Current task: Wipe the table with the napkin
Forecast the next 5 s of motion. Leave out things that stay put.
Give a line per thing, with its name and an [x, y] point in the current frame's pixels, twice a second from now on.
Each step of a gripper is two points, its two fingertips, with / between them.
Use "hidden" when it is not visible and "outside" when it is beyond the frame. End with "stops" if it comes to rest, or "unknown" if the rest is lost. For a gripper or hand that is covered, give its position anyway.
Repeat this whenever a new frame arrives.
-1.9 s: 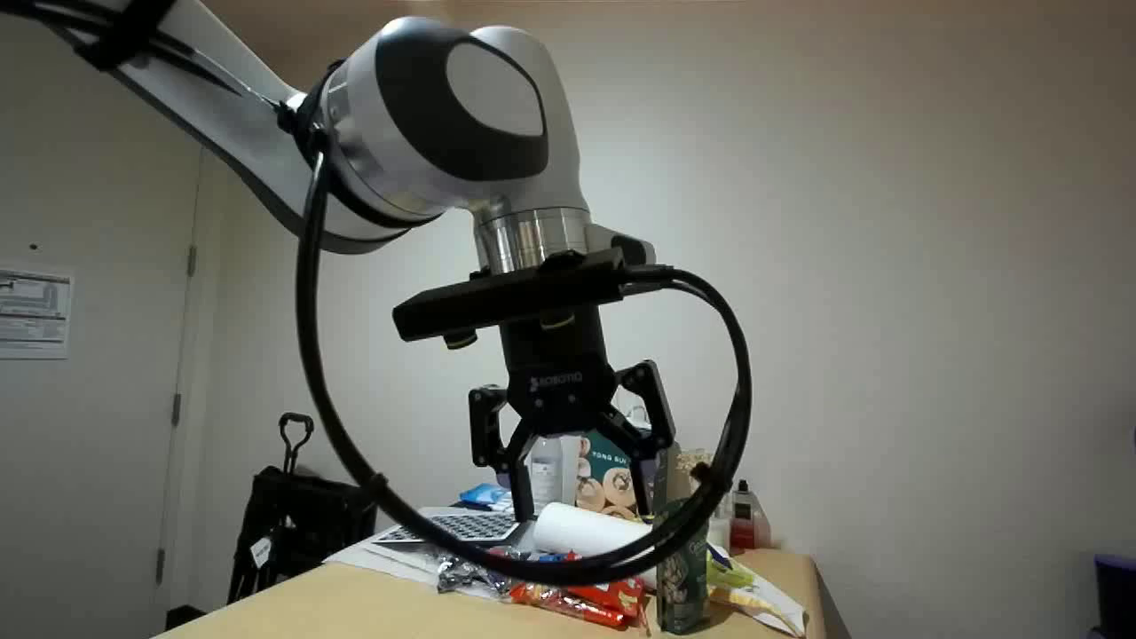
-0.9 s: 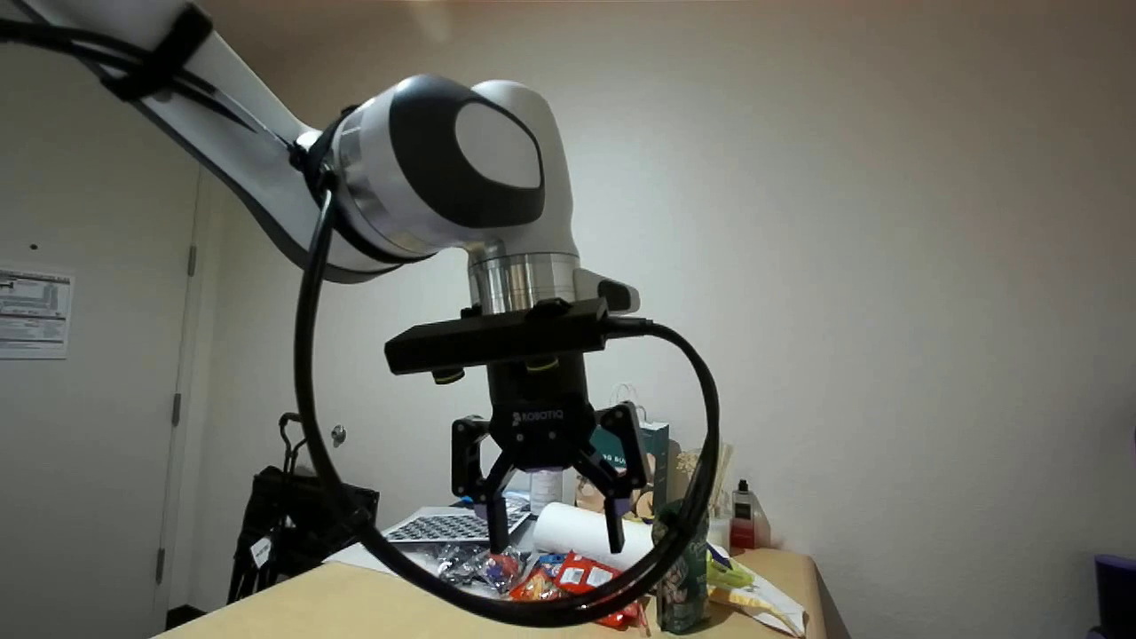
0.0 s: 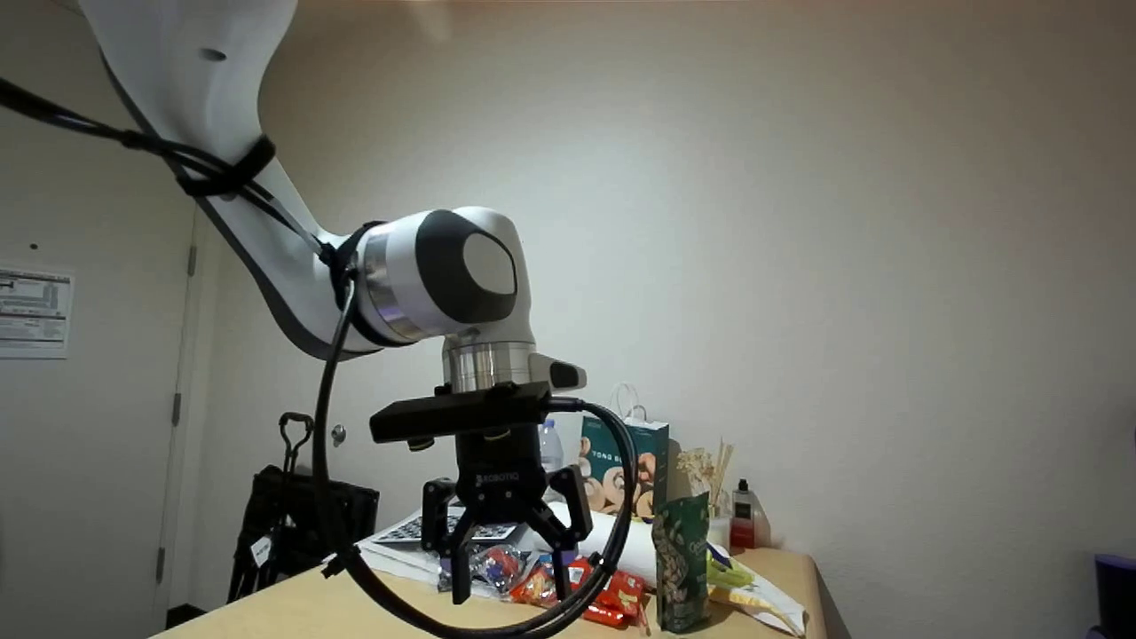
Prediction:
gripper: [562, 598]/[469, 603] [542, 625]/[461, 608] outside outside/[450, 636] [526, 633]/[477, 613] [526, 633]/[477, 613] outside outside outside outside outside

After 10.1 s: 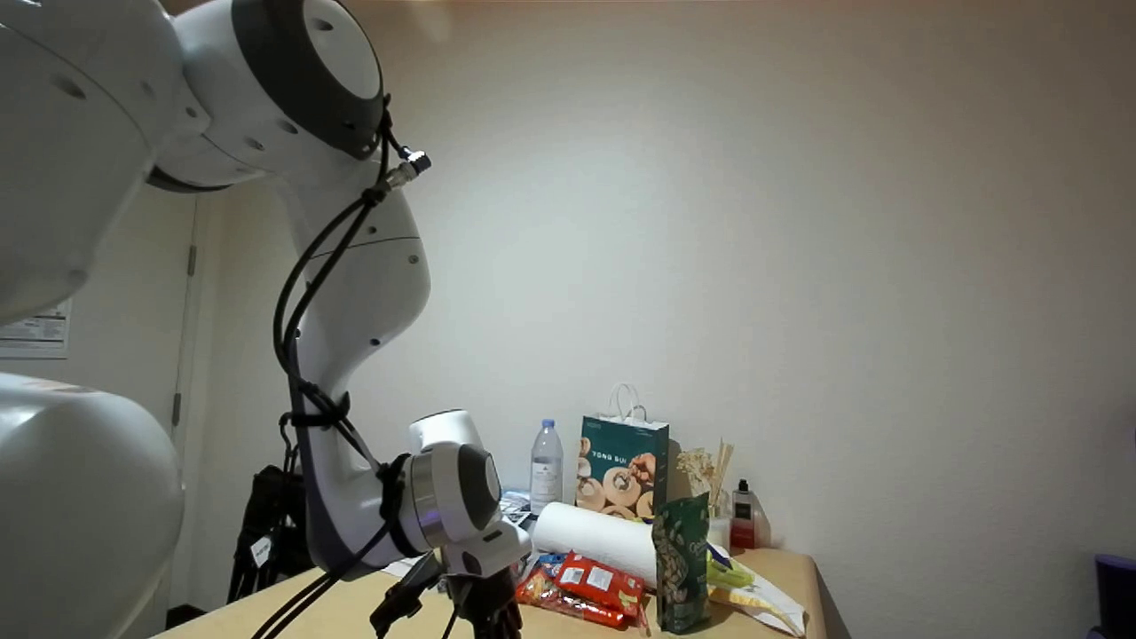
white napkin: hidden hidden hidden hidden hidden [536, 635] hidden hidden hidden [501, 634] [455, 628]
gripper: outside outside outside outside outside outside outside outside outside outside [439, 635]/[440, 631]

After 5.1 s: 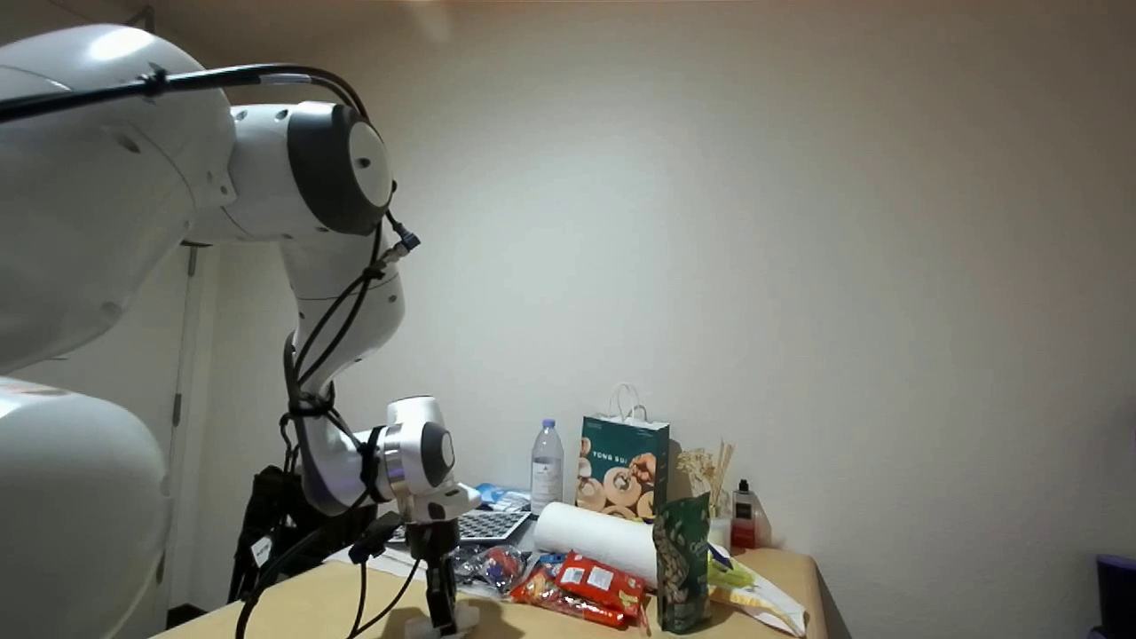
white napkin: [442, 627] [515, 635] hidden hidden hidden hidden hidden hidden [535, 633] [506, 629] [434, 616]
gripper: [450, 637]/[450, 635] outside outside outside outside outside outside outside outside outside [430, 627]/[430, 625]

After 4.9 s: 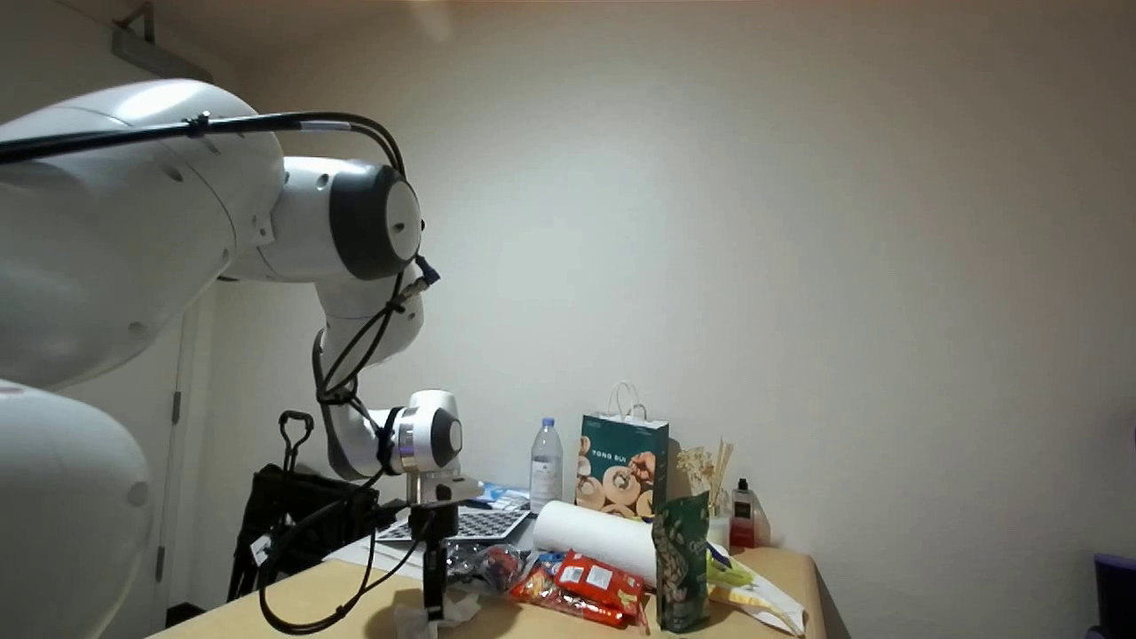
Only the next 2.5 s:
white napkin: [435, 616] [435, 617] [488, 628] [480, 633] [461, 632] [458, 632]
gripper: [437, 628]/[438, 626] [435, 629]/[435, 628] outside outside outside/[452, 620] [442, 613]/[444, 588]

